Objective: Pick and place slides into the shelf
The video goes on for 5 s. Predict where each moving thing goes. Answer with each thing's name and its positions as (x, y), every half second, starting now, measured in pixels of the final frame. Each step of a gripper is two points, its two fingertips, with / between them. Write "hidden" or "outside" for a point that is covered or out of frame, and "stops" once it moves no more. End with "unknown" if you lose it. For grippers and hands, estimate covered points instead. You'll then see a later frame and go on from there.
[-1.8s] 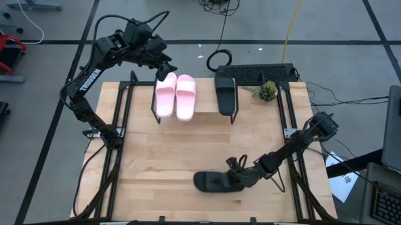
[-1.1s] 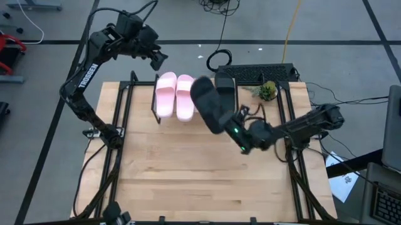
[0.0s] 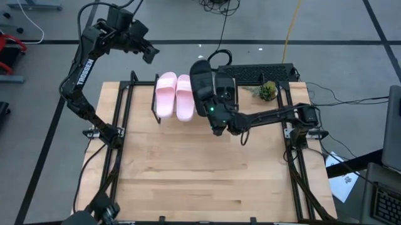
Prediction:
black slide sandal: (202, 88) (202, 84) (201, 79) (199, 77) (197, 78) (195, 79) (195, 78) (194, 78) (194, 76) (192, 75) (191, 74)
robot's left gripper: (151, 45)/(159, 52) (167, 46)/(171, 55) (172, 60)/(177, 67) (179, 50)/(183, 57) (183, 50)/(186, 58) (176, 46)/(180, 53) (183, 55)/(185, 63) (187, 59)/(190, 66) (190, 59)/(190, 60) (189, 58)/(189, 59) (187, 57)/(187, 58)
robot's right gripper: (203, 82)/(203, 82) (198, 84)/(198, 84) (202, 75)/(202, 75) (201, 73)/(201, 73) (197, 76)/(197, 76) (196, 75)/(196, 75) (196, 73)/(196, 73) (194, 74)/(195, 74) (193, 75)/(194, 75) (190, 76)/(191, 76) (187, 81)/(187, 81)

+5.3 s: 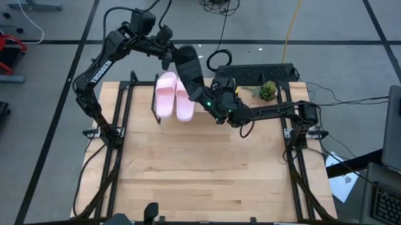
black slide sandal: (190, 72) (184, 61) (184, 65) (195, 84) (206, 84) (206, 86) (206, 91) stops
robot's left gripper: (186, 56)/(187, 57) (178, 44)/(178, 45) (174, 44)/(174, 45) (196, 69)/(195, 69) (206, 68)/(206, 68) (203, 71)/(204, 71) (203, 77)/(203, 77) stops
robot's right gripper: (183, 81)/(184, 81) (179, 89)/(180, 89) (209, 75)/(207, 70) (230, 63)/(232, 56) (233, 63)/(236, 55) (236, 62)/(239, 55) (234, 64)/(237, 56) (234, 64)/(237, 56) (230, 64)/(233, 57) (231, 63)/(234, 56) (231, 61)/(234, 55)

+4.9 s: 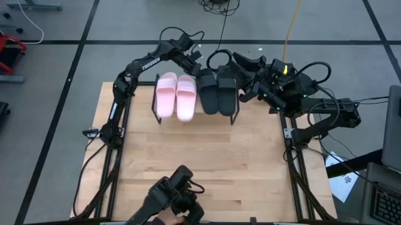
robot's left gripper: (204, 78)/(205, 78) (202, 76)/(204, 77) (201, 73)/(204, 76) (199, 70)/(204, 73) (199, 66)/(204, 68) (199, 67)/(202, 69) (200, 72)/(203, 74) (200, 72)/(202, 74) (197, 75)/(199, 77) (199, 78)/(201, 81) (197, 80)/(200, 83)

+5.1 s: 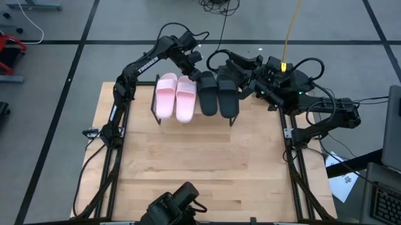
robot's left gripper: (197, 80)/(199, 82) (193, 76)/(195, 78) (200, 101)/(202, 105) (202, 108)/(204, 111) (207, 97)/(209, 101) (206, 106)/(208, 109) (204, 112)/(206, 116) (207, 94)/(209, 98) (204, 86)/(207, 90) (204, 84)/(207, 87) (165, 60)/(169, 64)
robot's right gripper: (228, 60)/(231, 55) (227, 62)/(230, 56) (227, 62)/(230, 56) (235, 58)/(238, 51) (238, 57)/(241, 50) (237, 58)/(241, 51) (237, 60)/(240, 52) (236, 60)/(240, 53) (236, 60)/(240, 53) (235, 61)/(239, 54) (249, 61)/(256, 55)

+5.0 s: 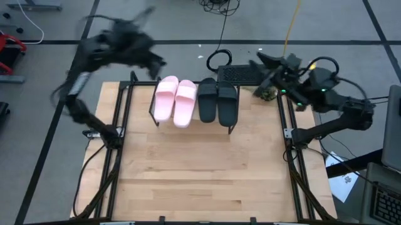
robot's left gripper: (165, 60)/(169, 64) (115, 77)/(117, 81) (130, 100)/(132, 103) (147, 107)/(148, 110) (151, 112)/(152, 115) (152, 118)/(152, 121) (158, 123)/(158, 126) (155, 119)/(153, 122) (159, 137)/(157, 142) (160, 147)/(159, 153) (159, 152)/(157, 157)
robot's right gripper: (249, 61)/(256, 55) (257, 90)/(262, 84) (254, 99)/(259, 94) (252, 115)/(253, 110) (248, 122)/(249, 116) (248, 125)/(249, 120) (248, 126)/(248, 120) (248, 126)/(248, 121) (248, 127)/(248, 121) (247, 128)/(248, 122) (247, 139)/(246, 131)

